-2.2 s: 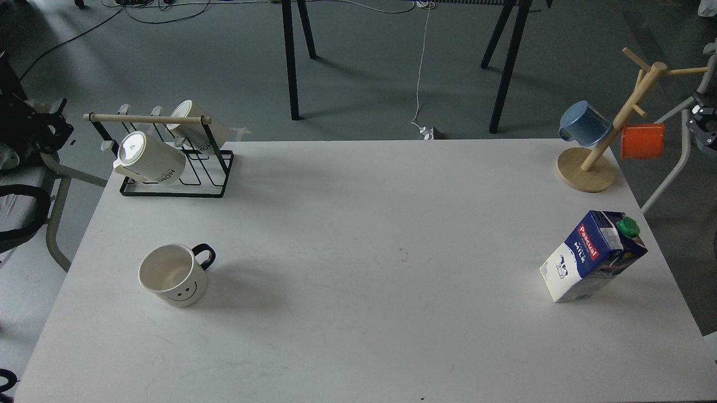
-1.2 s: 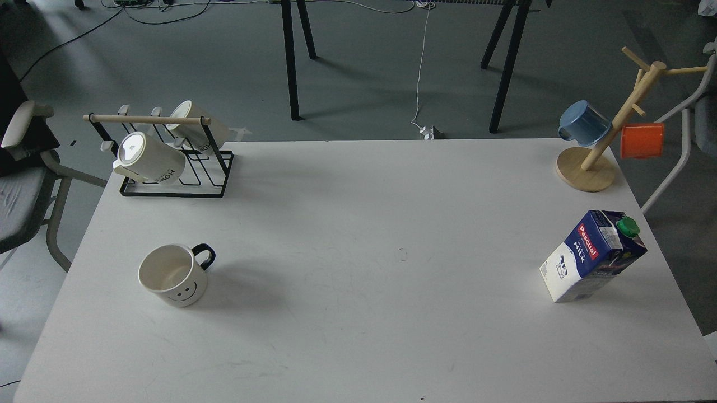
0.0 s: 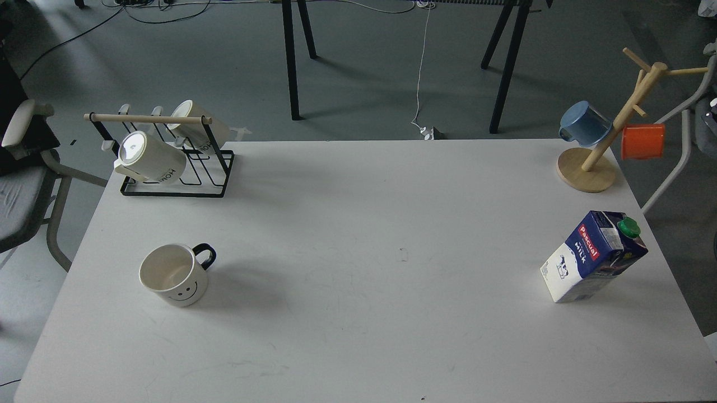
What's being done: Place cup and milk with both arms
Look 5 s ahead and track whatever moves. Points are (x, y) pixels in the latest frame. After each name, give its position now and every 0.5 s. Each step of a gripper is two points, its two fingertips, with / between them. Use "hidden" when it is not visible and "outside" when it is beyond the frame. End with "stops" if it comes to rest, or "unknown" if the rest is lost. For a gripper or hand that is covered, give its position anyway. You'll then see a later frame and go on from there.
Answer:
robot's left gripper: outside/(8, 35) outside/(120, 39) outside/(93, 19) outside (199, 3)/(190, 40) (216, 108)/(187, 111) (188, 186)/(154, 165) (171, 237)/(141, 206) (168, 259)/(140, 231) (180, 263)/(156, 240) (173, 254)/(172, 252)
robot's right gripper: outside/(716, 94) outside/(712, 100) outside/(706, 111) outside/(710, 115) outside/(709, 120) outside/(710, 126) outside/(708, 136) outside/(709, 146) outside/(714, 149) outside/(716, 152) outside/(716, 156)

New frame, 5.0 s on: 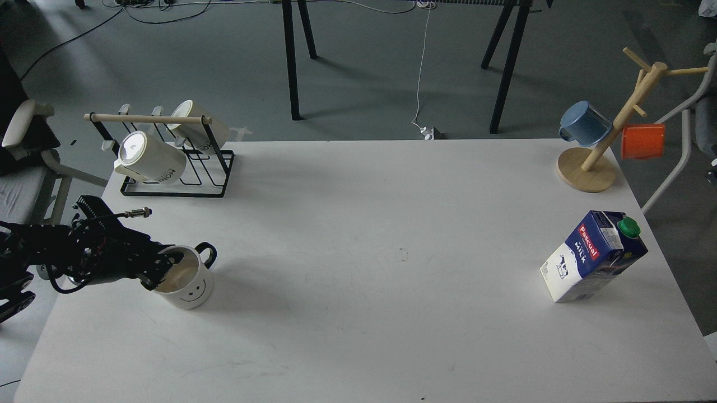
white smiley mug with black handle: (183, 276) (230, 269) (289, 262) (338, 262) (339, 284) stops
robot's left gripper: (173, 254)/(172, 253) (174, 245)/(174, 244) (284, 198)/(283, 198) (331, 242)/(330, 239) (337, 269)/(323, 246) (332, 225)/(307, 216) (225, 81)/(221, 113) (212, 84)/(211, 118) (192, 81)/(199, 120) (190, 95)/(196, 134) (190, 108)/(196, 146)
robot's right gripper: outside/(716, 156) outside outside outside outside outside outside outside (694, 339)/(641, 356) (628, 296)/(581, 316) (623, 276)/(576, 296)

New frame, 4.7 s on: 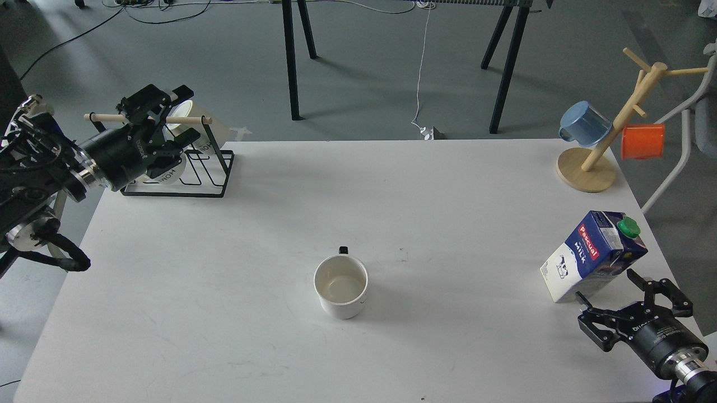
blue and white milk carton: (592, 256) (588, 256) (585, 254) (582, 249) (578, 249) (501, 228) (426, 240) (406, 256) (401, 265) stops
robot's left gripper: (190, 100)/(196, 139) (186, 110)/(192, 148) (186, 117)/(191, 155) (183, 124)/(188, 161) (179, 125)/(184, 163) (178, 132)/(182, 169) (177, 132)/(181, 169) (175, 136)/(179, 173) stops
robot's right gripper: (626, 280)/(579, 301) (609, 272)/(563, 292) (597, 264)/(551, 282) (594, 259)/(555, 273) (579, 265)/(562, 271) (514, 232)/(499, 241) (413, 249)/(399, 260) (409, 265)/(393, 277) (417, 266)/(389, 289) (432, 282)/(394, 313) (523, 292)/(485, 327)

